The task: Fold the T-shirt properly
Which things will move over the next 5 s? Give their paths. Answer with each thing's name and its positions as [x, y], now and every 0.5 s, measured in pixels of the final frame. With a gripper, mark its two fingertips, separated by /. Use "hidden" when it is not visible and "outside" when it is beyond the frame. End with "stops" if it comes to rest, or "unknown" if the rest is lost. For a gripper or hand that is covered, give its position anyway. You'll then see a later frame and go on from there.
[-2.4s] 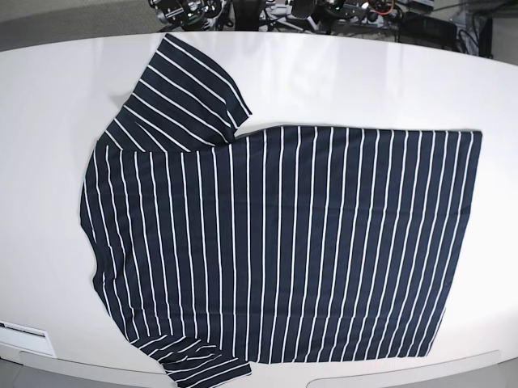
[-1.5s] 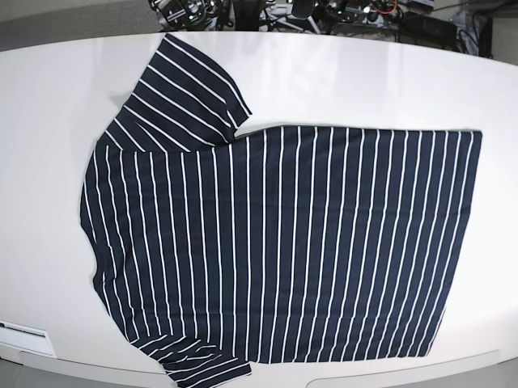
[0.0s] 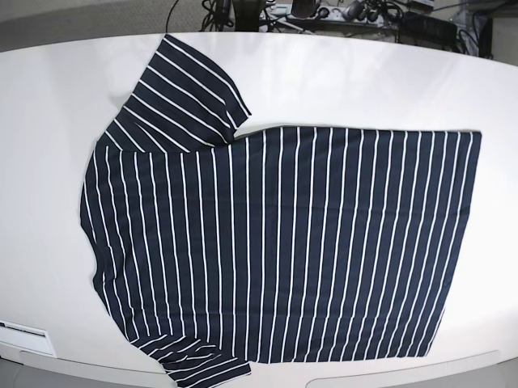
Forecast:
robot's left gripper: outside [389, 13]/[388, 13] [443, 81]/[442, 80] [473, 106]/[473, 105] [473, 128]/[471, 101] [463, 130]/[461, 106] [445, 138]/[445, 136] [432, 141]/[432, 139] stops
robot's right gripper: outside [136, 8]/[134, 9] [121, 25]/[120, 26] [132, 44]/[131, 45] [132, 49]/[131, 50] [134, 49]/[133, 50] [134, 50]/[133, 50] [154, 50]/[153, 51] [164, 84]/[163, 85] [137, 113]/[136, 114] [129, 108]/[106, 130]

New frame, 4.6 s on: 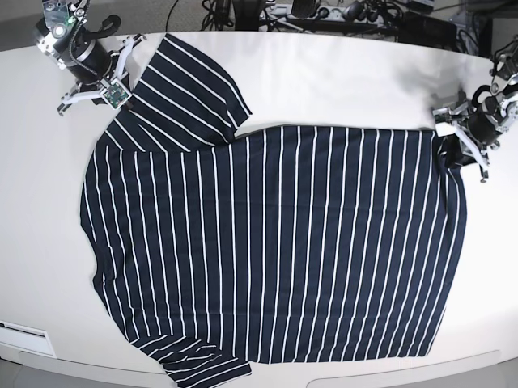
navy T-shirt with white stripes: [267, 232] [267, 232] [266, 233] [266, 234] [254, 221] [242, 207] [230, 194] [231, 176] [225, 183] [224, 216] [223, 226]
robot's left gripper: [431, 140]/[430, 138] [430, 140]/[430, 138] [430, 140]/[430, 138] [430, 140]/[430, 138] [430, 139]/[430, 137] [423, 105]/[423, 103] [428, 107]/[428, 104] [417, 63]/[417, 61] [429, 116]/[429, 114] [421, 170]/[420, 168] [430, 179]/[429, 177]
robot's right gripper: [137, 114]/[136, 115] [131, 108]/[108, 130] [128, 123]/[106, 144] [137, 143]/[136, 145] [105, 145]/[104, 147] [78, 109]/[77, 110] [68, 82]/[66, 84] [74, 72]/[72, 73] [51, 109]/[49, 111] [51, 147]/[49, 149] [53, 185]/[51, 187]

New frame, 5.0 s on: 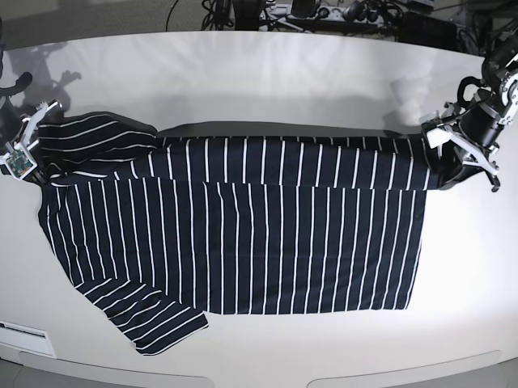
navy T-shirt with white stripes: [223, 226] [223, 228] [227, 235] [228, 237] [228, 237] [231, 226] [234, 221] [231, 216] [229, 196] [215, 169] [207, 151]
robot's left gripper: [430, 179]/[429, 177] [436, 195]/[434, 193] [449, 229]/[443, 223] [444, 221]/[443, 221] [411, 183]/[411, 182] [410, 149]/[410, 148] [418, 178]/[418, 178] [409, 168]/[409, 168] [414, 152]/[413, 151] [404, 121]/[404, 120] [387, 99]/[387, 98]
robot's right gripper: [53, 185]/[51, 187] [56, 203]/[54, 205] [74, 227]/[59, 237] [78, 230]/[77, 231] [91, 184]/[90, 185] [81, 160]/[80, 160] [89, 203]/[88, 204] [99, 183]/[98, 183] [92, 152]/[91, 153] [76, 125]/[75, 125] [64, 109]/[64, 109]

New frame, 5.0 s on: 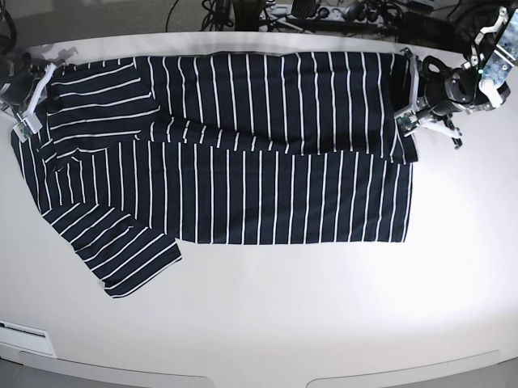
robot's left gripper: [387, 99]/[387, 98] [404, 109]/[404, 109] [407, 114]/[406, 114] [415, 162]/[414, 162] [449, 229]/[449, 229] [456, 240]/[440, 248] [388, 241]/[372, 246] [374, 235]/[373, 235] stops
robot's right gripper: [64, 109]/[64, 109] [58, 117]/[57, 117] [58, 123]/[57, 124] [59, 123]/[58, 124] [62, 125]/[61, 126] [63, 127]/[62, 127] [63, 127]/[62, 127] [59, 154]/[58, 155] [43, 246]/[42, 247] [56, 245]/[41, 240] [91, 243]/[78, 239]

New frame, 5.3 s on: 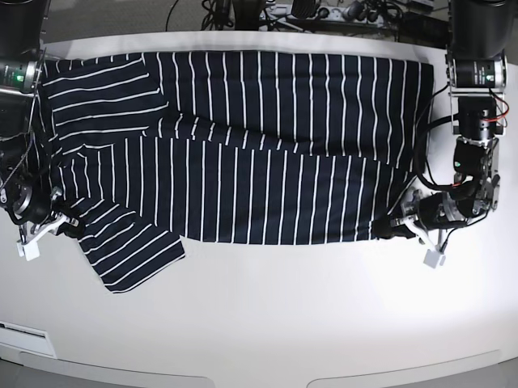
navy T-shirt with white stripes: [213, 150] [216, 158] [216, 155] [216, 146] [212, 137] [209, 128] [211, 124] stops
robot's left gripper: [372, 233]/[371, 233] [374, 252]/[373, 252] [388, 249]/[388, 249] [384, 242]/[384, 242] [378, 183]/[378, 182] [405, 179]/[405, 179] [401, 123]/[397, 117] [401, 122]/[392, 106] stops
robot's right gripper: [84, 243]/[83, 242] [76, 265]/[74, 265] [66, 231]/[64, 232] [61, 222]/[60, 223] [65, 211]/[64, 212] [56, 189]/[55, 190] [61, 185]/[51, 191] [85, 207]/[67, 215] [93, 211]/[72, 216] [93, 212]/[71, 216] [110, 208]/[109, 209]

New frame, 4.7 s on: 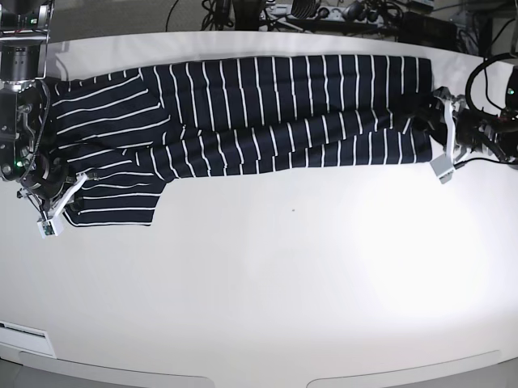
navy T-shirt with white stripes: [211, 124] [215, 122] [220, 120] [220, 120] [220, 120] [220, 120] [221, 120] [218, 128] [208, 134] [194, 134] [180, 135]
robot's left gripper: [401, 122]/[392, 106] [399, 126]/[390, 110] [398, 128]/[389, 112] [398, 128]/[389, 112] [398, 128]/[389, 112] [398, 128]/[389, 112] [396, 135]/[387, 119] [398, 146]/[388, 130] [408, 168]/[396, 153] [430, 199]/[415, 188] [459, 206]/[445, 200]
robot's right gripper: [83, 214]/[80, 215] [114, 199]/[112, 200] [112, 143]/[111, 145] [113, 128]/[112, 130] [98, 106]/[97, 108] [100, 146]/[86, 165] [91, 168]/[90, 169] [87, 163]/[86, 163] [49, 170]/[48, 170] [33, 191]/[17, 189] [87, 185]/[86, 185]

